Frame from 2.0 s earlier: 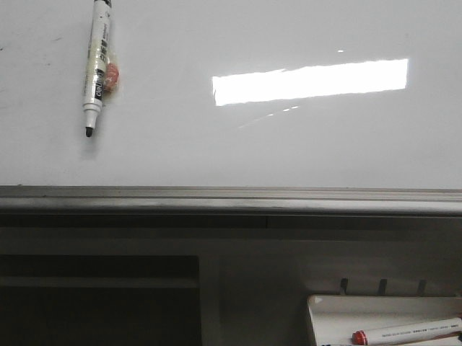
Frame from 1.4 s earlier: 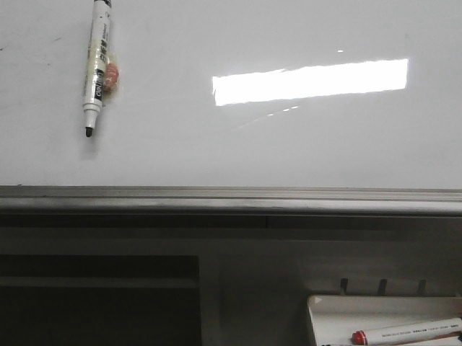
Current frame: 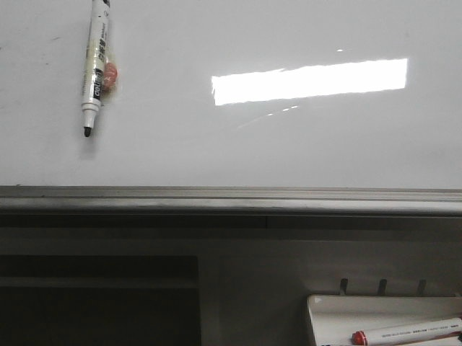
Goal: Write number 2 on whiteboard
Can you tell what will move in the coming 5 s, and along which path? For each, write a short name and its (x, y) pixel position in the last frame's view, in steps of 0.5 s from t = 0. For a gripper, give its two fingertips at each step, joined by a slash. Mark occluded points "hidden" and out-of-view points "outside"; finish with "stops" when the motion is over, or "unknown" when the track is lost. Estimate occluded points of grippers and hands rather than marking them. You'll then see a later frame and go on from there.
black whiteboard marker with red magnet: (97, 63) (97, 63) (97, 63) (97, 63) (97, 63) (100, 63) (121, 50) (155, 56) (188, 71) (181, 49) (174, 28)
left gripper: outside outside outside (38, 42)/(4, 16) (109, 99)/(73, 68) (133, 96)/(115, 66) (119, 99)/(101, 74) (124, 117)/(108, 87) (142, 141)/(128, 99) outside outside
right gripper: outside outside outside outside outside outside outside outside (282, 42)/(271, 15) (251, 29)/(241, 9) (219, 16)/(211, 3)

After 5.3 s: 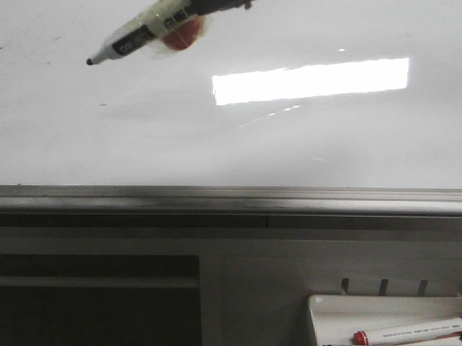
black whiteboard marker with red magnet: (170, 15) (182, 12) (194, 9) (206, 6) (197, 74) (228, 92) (271, 97) (239, 67) (187, 31) (174, 22) (173, 16)
left gripper: outside outside outside outside outside outside outside outside (105, 78)/(84, 27) (153, 81)/(137, 40) (151, 74)/(133, 37)
right gripper: (201, 9)/(193, 0) (208, 6)/(201, 0) (215, 3)/(209, 0) (222, 0)/(217, 0) (212, 67)/(205, 55) (246, 85)/(238, 69) (291, 89)/(283, 73) (265, 54)/(256, 38) (216, 16)/(206, 0) (204, 10)/(193, 0) (202, 1)/(192, 0)

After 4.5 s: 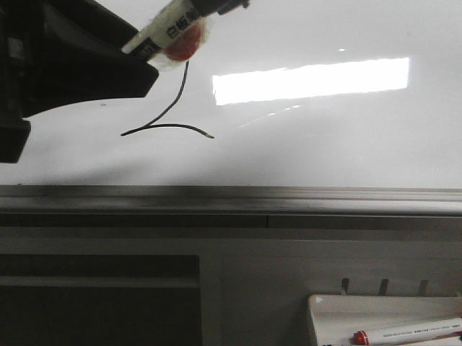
black whiteboard marker with red magnet: (174, 22) (173, 16) (105, 42) (37, 68) (36, 68) (32, 80) (30, 83) (29, 85) stops
left gripper: (153, 81)/(137, 40) (151, 74)/(133, 37) (103, 92)/(89, 43) (54, 110)/(45, 48) (54, 111)/(45, 48) (52, 124)/(44, 59) (50, 129)/(43, 62) outside outside outside outside

